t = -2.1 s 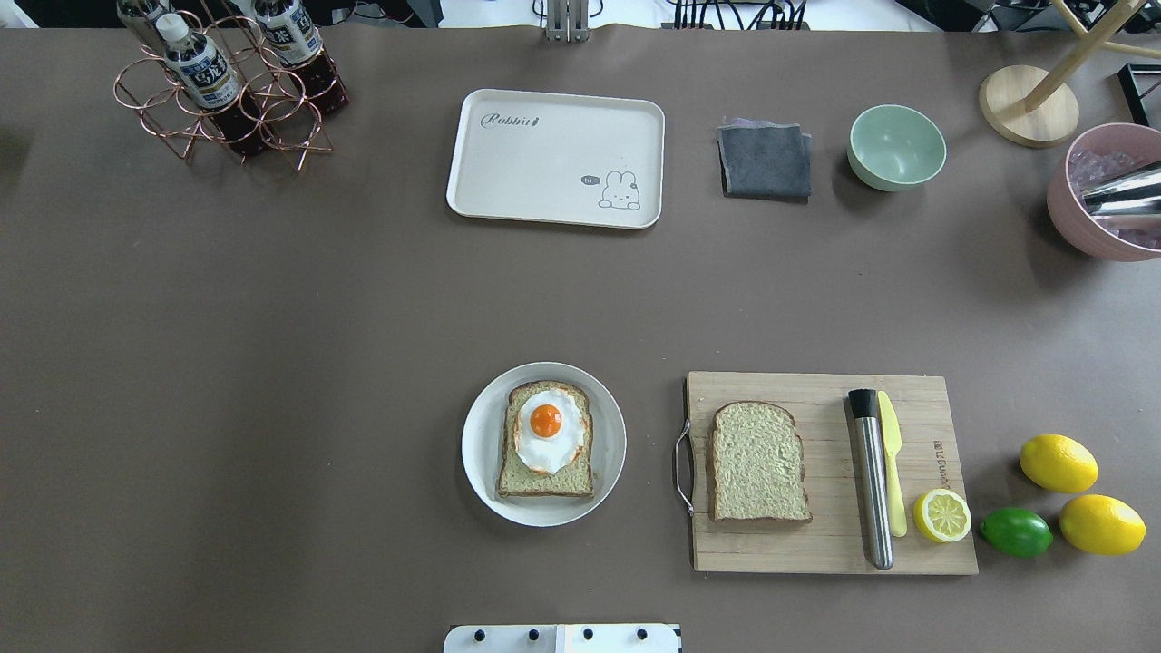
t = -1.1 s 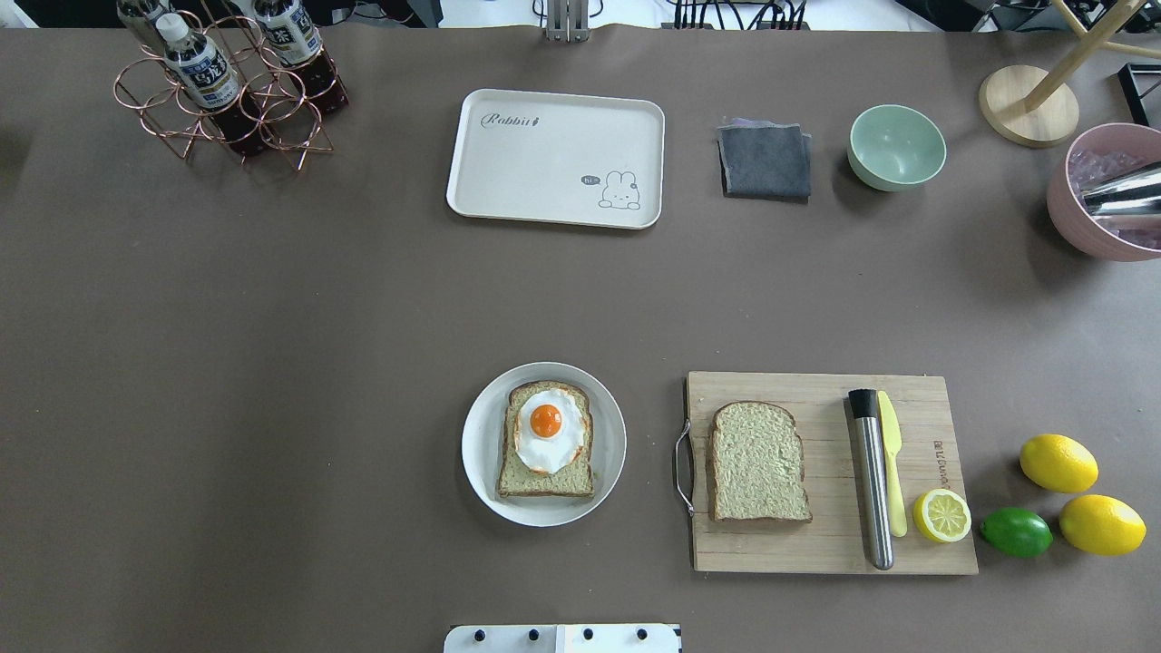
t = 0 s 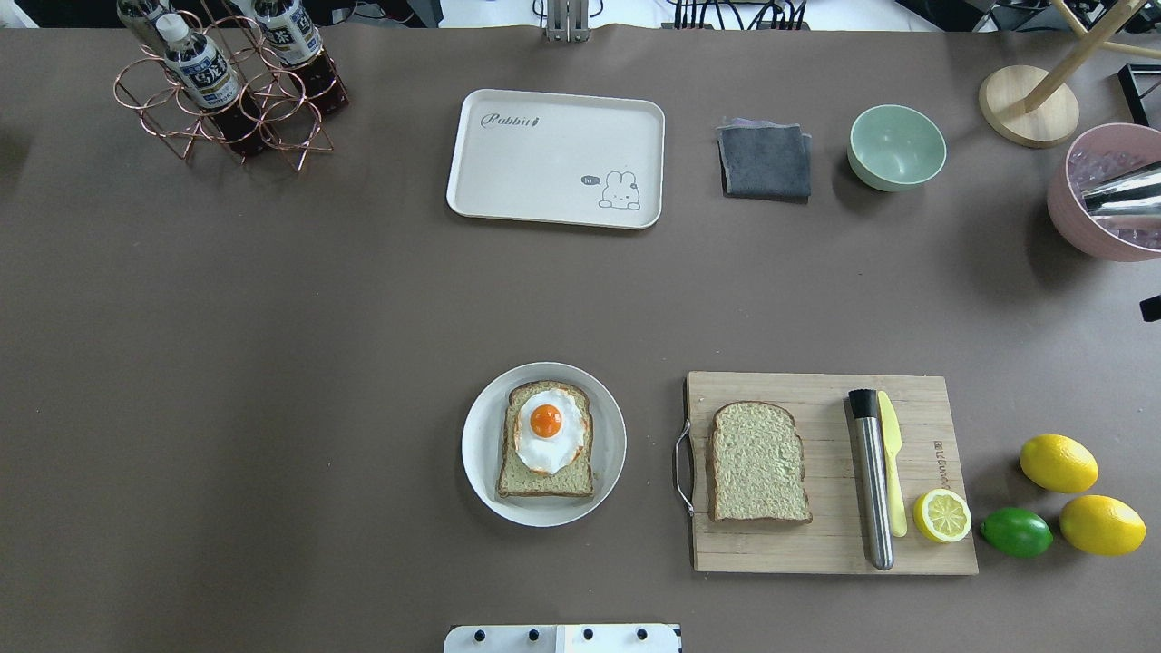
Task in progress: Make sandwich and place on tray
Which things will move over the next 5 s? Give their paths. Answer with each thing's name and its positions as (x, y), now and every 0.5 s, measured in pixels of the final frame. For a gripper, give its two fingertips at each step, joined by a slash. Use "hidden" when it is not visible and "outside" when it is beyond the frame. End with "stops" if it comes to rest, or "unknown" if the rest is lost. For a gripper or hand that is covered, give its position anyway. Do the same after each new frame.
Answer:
robot's right gripper: (1140, 316)/outside (1029, 323)/(1093, 327) (942, 333)/(1007, 338) (882, 347)/(945, 353) (833, 361)/(894, 366) (818, 372)/(878, 376) (803, 396)/(862, 400) (778, 427)/(836, 431) (768, 445)/(826, 450) (765, 462)/(819, 467) (762, 463)/(814, 468)

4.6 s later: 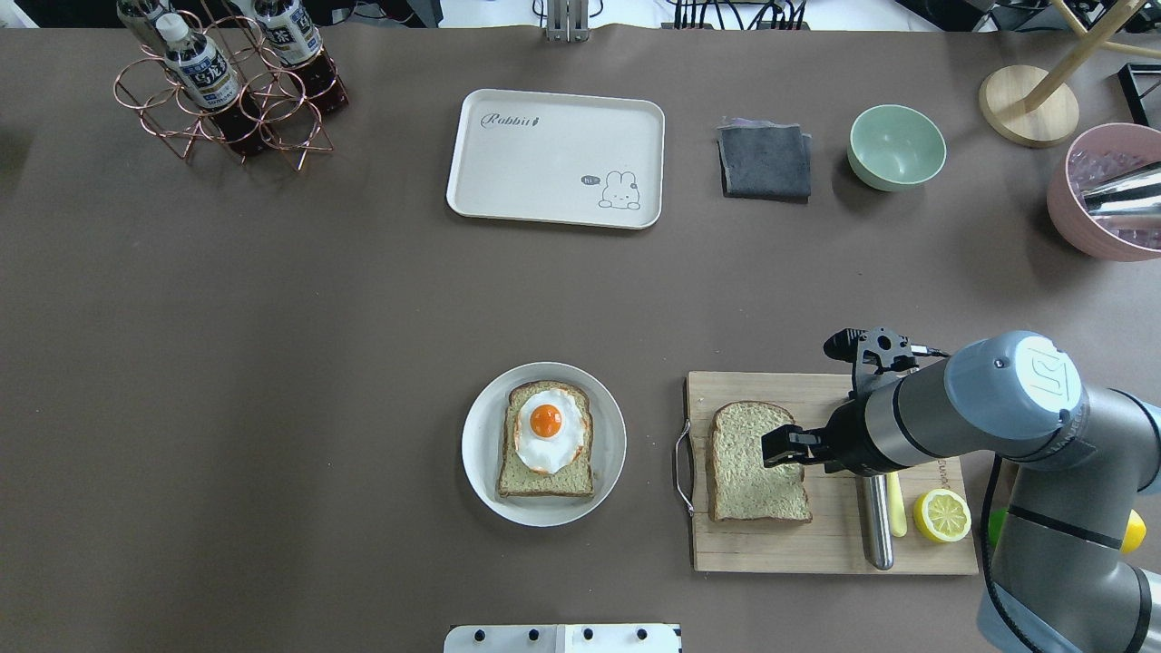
plain bread slice: (758, 463) (758, 463) (758, 463) (758, 463) (754, 463) (738, 452) (718, 437) (648, 434) (567, 450) (546, 447) (541, 439)
robot's right gripper: (764, 463)/(818, 468) (763, 464)/(813, 468) (771, 466)/(812, 469) (772, 467)/(800, 470) (778, 470)/(782, 471) (765, 456)/(769, 456) (724, 436)/(728, 437) (648, 447)/(651, 447) (591, 459)/(595, 460) (570, 448)/(574, 449) (573, 445)/(577, 445)

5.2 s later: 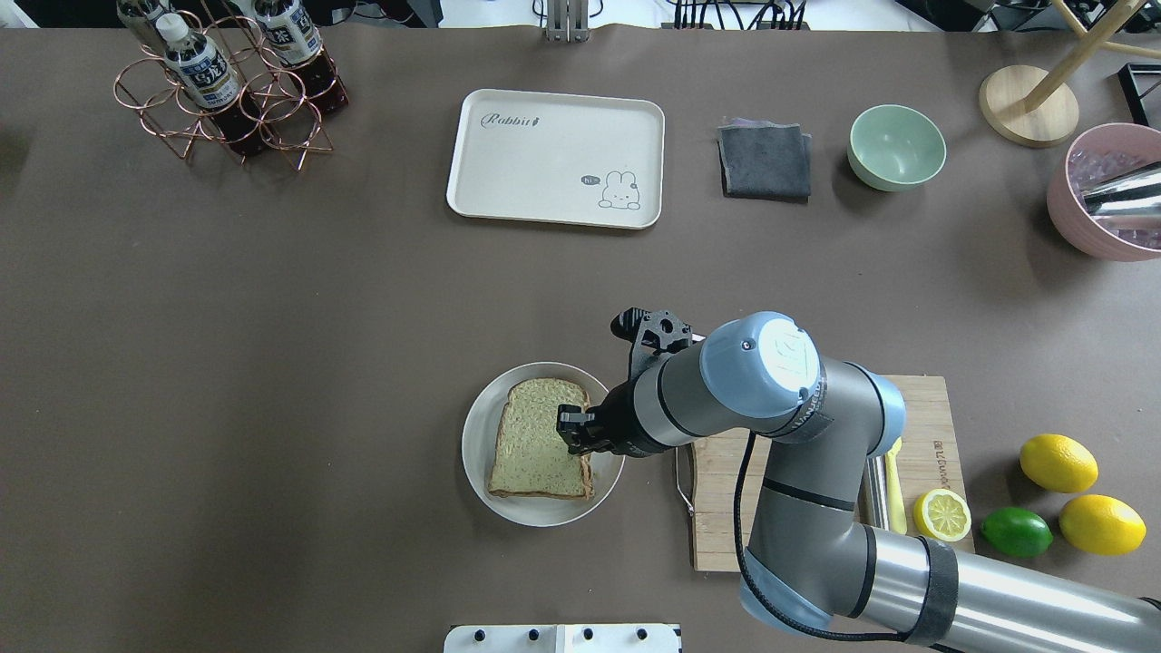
robot's left gripper: outside outside outside outside outside outside (171, 328)/(240, 324) (291, 379)/(359, 375) (374, 407)/(440, 405) (418, 423)/(472, 424) (441, 435)/(478, 436)
robot's right gripper: (573, 444)/(578, 445) (552, 431)/(606, 444) (578, 383)/(643, 401) (649, 330)/(713, 352) (750, 323)/(814, 337) (868, 324)/(930, 330) (973, 330)/(1036, 330) (1040, 338)/(1104, 335) (1061, 346)/(1124, 341) (1065, 349)/(1127, 345) (1076, 348)/(1139, 346)

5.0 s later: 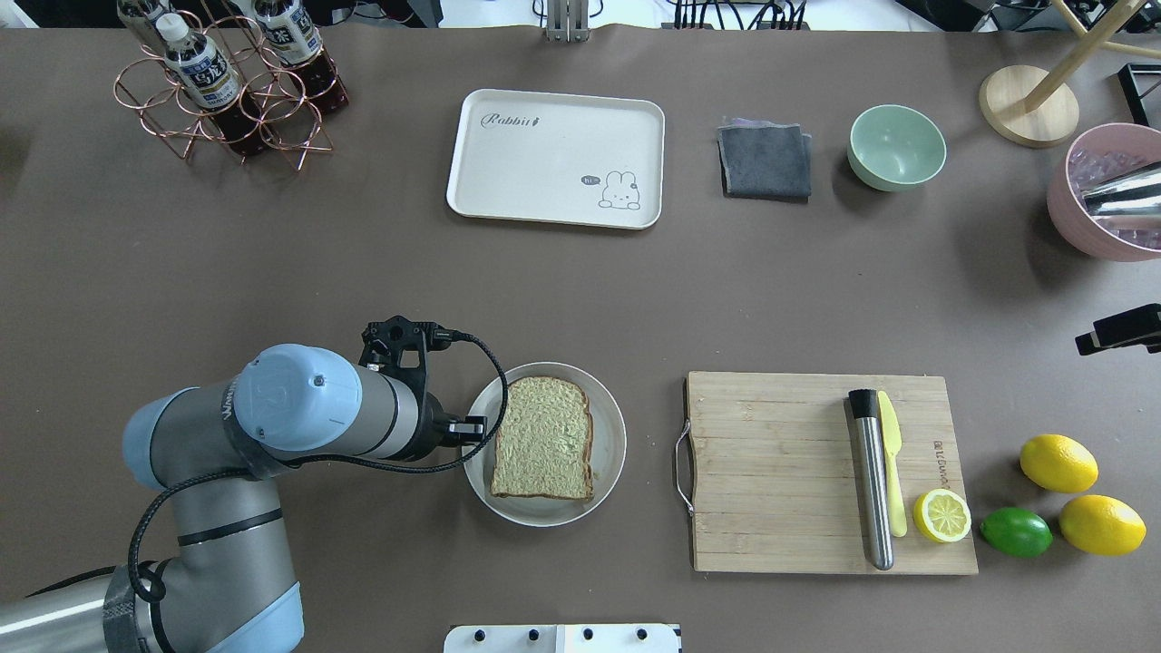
plain bread slice: (542, 437) (542, 437) (542, 437) (542, 437) (551, 421) (557, 394) (542, 299) (527, 205) (530, 169) (540, 158) (551, 147)
round white plate: (544, 444) (544, 444) (544, 444) (544, 444) (552, 426) (557, 398) (540, 306) (524, 213) (527, 177) (538, 166) (549, 155)
bread slice with brown crust: (546, 441) (546, 441) (546, 441) (546, 441) (554, 425) (559, 398) (544, 304) (529, 210) (532, 174) (542, 163) (553, 153)
robot's left gripper: (442, 436)/(478, 437) (455, 445)/(478, 446) (455, 447)/(477, 448) (460, 451)/(476, 451) (476, 442)/(478, 442) (478, 396)/(480, 395) (473, 323)/(475, 322) (455, 220)/(457, 219) (440, 166)/(442, 165) (458, 151)/(460, 151) (481, 159)/(483, 158)
robot's right gripper: (1076, 348)/(1139, 346) (1082, 345)/(1145, 344) (1083, 345)/(1144, 344) (1084, 344)/(1144, 344) (1087, 342)/(1146, 343) (1087, 343)/(1146, 344) (1090, 337)/(1150, 339) (1092, 332)/(1150, 333) stops

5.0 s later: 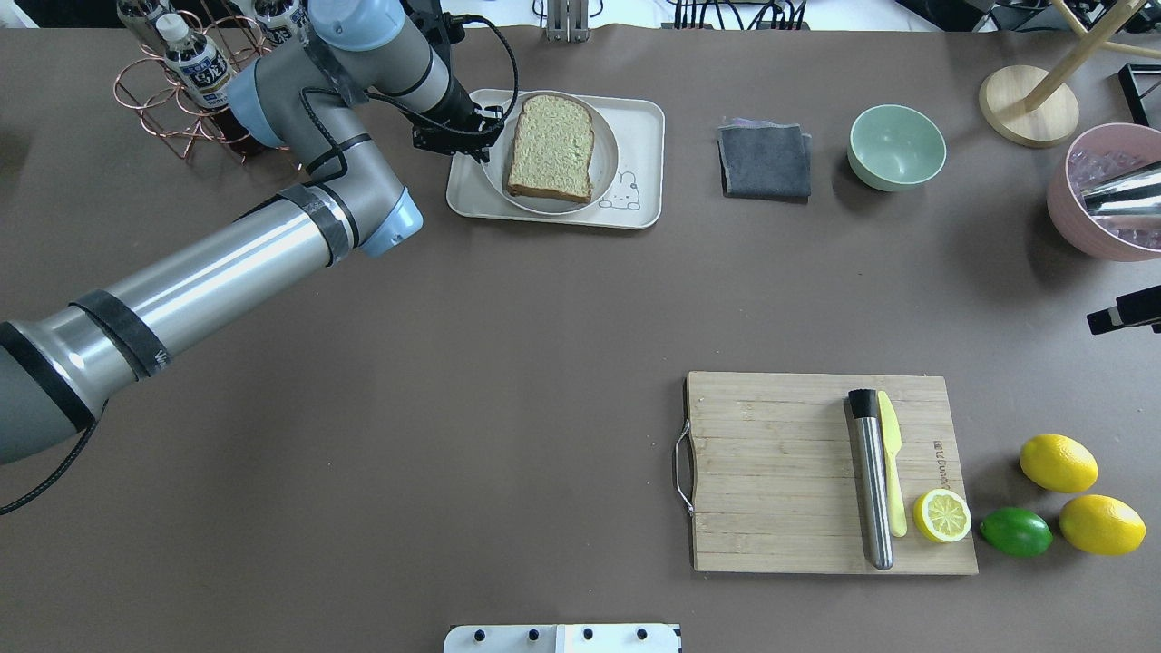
robot's left gripper: (482, 159)/(484, 159) (485, 167)/(488, 166) (467, 159)/(504, 152) (386, 140)/(446, 128) (213, 151)/(284, 155) (5, 194)/(85, 210) outside outside outside outside outside
robot's right gripper: (1087, 327)/(1144, 325) (1086, 329)/(1143, 327) (1083, 331)/(1140, 328) (1077, 335)/(1134, 332) (1084, 332)/(1144, 330) (1149, 322)/outside outside outside outside stops

